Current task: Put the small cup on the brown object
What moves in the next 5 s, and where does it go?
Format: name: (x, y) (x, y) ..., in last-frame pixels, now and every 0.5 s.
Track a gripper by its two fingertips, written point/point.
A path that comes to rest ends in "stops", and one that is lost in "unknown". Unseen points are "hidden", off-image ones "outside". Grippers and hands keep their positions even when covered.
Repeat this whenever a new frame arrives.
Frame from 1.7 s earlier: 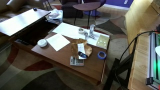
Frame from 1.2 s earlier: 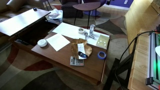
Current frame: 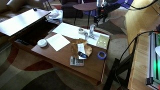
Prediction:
gripper: (103, 22)/(97, 26) (99, 33)/(93, 36) (98, 33)/(91, 34) (92, 35)/(86, 34) (92, 34)/(87, 32) (90, 36)/(86, 35) (89, 36)/(87, 35) (89, 36)/(87, 35) (90, 36)/(86, 34) (90, 36)/(86, 33) (92, 35)/(87, 33)

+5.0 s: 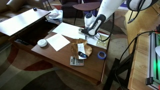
small metal cup: (92, 37) (92, 37) (92, 37) (92, 37) (92, 37) (92, 37) (92, 37) (92, 37) (91, 36) (88, 40) (85, 45)
gripper: (92, 35)/(87, 33) (95, 34)/(89, 34) (100, 35)/(94, 37) (100, 37)/(94, 39) (96, 36)/(91, 37) (95, 36)/(91, 38) (94, 37)/(92, 38) (93, 37)/(92, 38) (94, 37)/(92, 38) (89, 38)/(87, 39) (85, 43)/(83, 45)

